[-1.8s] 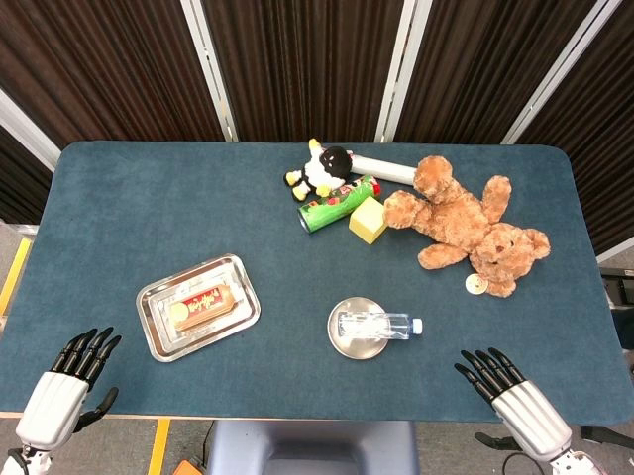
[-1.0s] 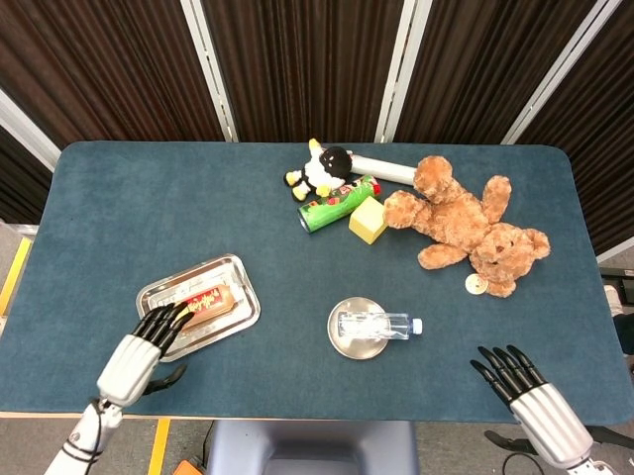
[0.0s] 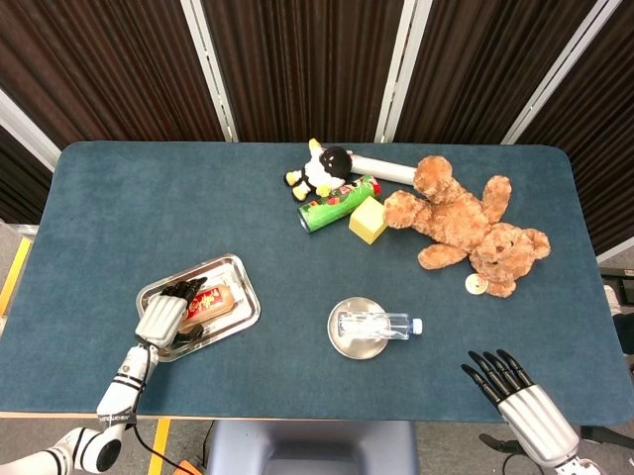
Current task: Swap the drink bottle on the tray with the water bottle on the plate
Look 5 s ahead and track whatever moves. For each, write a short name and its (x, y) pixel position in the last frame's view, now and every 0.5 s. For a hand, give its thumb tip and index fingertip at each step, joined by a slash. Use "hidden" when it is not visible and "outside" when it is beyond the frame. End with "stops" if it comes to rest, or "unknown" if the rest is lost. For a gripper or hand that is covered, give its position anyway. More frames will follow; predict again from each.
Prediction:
brown drink bottle with red label: (205, 306) (216, 290) (291, 270) (313, 268) (330, 266) stops
clear water bottle: (378, 326) (378, 326) (378, 326) (378, 326) (378, 326) (378, 326) (378, 326) (377, 329) (346, 347) (299, 363) (279, 356)
left robot hand: (201, 328)/(206, 278) (214, 309)/(216, 269) (279, 292)/(293, 251) (299, 285)/(313, 243) (297, 284)/(313, 240) (222, 306)/(236, 260) (132, 337)/(134, 286) (126, 334)/(126, 282) (121, 330)/(119, 279) (115, 328)/(111, 276) (112, 328)/(108, 275)
right robot hand: (478, 435)/(462, 365) (480, 431)/(463, 360) (485, 410)/(474, 339) (486, 407)/(474, 337) (475, 402)/(462, 332) (425, 385)/(410, 319) (373, 356)/(359, 302) (357, 344)/(351, 306) (326, 361)/(317, 323) (285, 382)/(264, 342) (275, 385)/(245, 341)

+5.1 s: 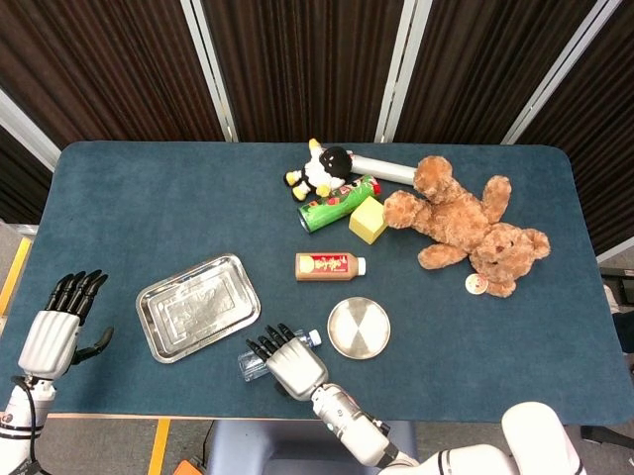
brown drink bottle with red label: (330, 266) (330, 266) (330, 260) (329, 262) (327, 263) (339, 277) (363, 302) (373, 325) stops
left robot hand: (112, 328)/(108, 275) (115, 328)/(112, 276) (112, 324)/(109, 272) (111, 324)/(108, 272) (110, 325)/(107, 272) (116, 328)/(114, 276) (125, 333)/(125, 282) (129, 336)/(131, 286) (137, 344)/(141, 293) (197, 372)/(216, 325) (252, 378)/(275, 331)
right robot hand: (276, 385)/(247, 340) (298, 313)/(279, 261) (318, 277)/(307, 229) (321, 280)/(314, 237) (321, 281)/(317, 243) (334, 293)/(329, 255) (359, 319)/(351, 280) (372, 343)/(355, 297) (384, 351)/(361, 292) (442, 368)/(436, 302) (462, 368)/(462, 299)

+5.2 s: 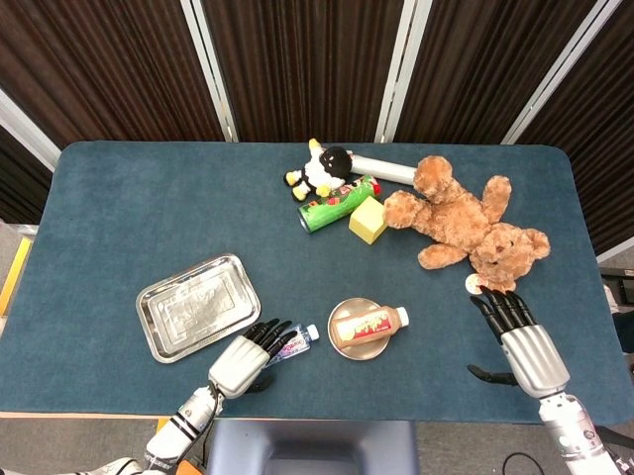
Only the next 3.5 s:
clear water bottle: (276, 349) (276, 349) (274, 348) (227, 315) (201, 302) (196, 306) (199, 313) (199, 314)
left robot hand: (272, 379)/(297, 332) (276, 368)/(296, 322) (275, 366)/(291, 324) (227, 331)/(245, 293) (201, 317)/(216, 281) (193, 323)/(207, 277) (183, 333)/(197, 282) (120, 357)/(116, 303)
right robot hand: (468, 367)/(471, 297) (468, 368)/(470, 297) (466, 368)/(467, 298) (460, 377)/(457, 308) (452, 389)/(444, 319) (450, 394)/(440, 324) (451, 396)/(441, 326) (460, 387)/(455, 319)

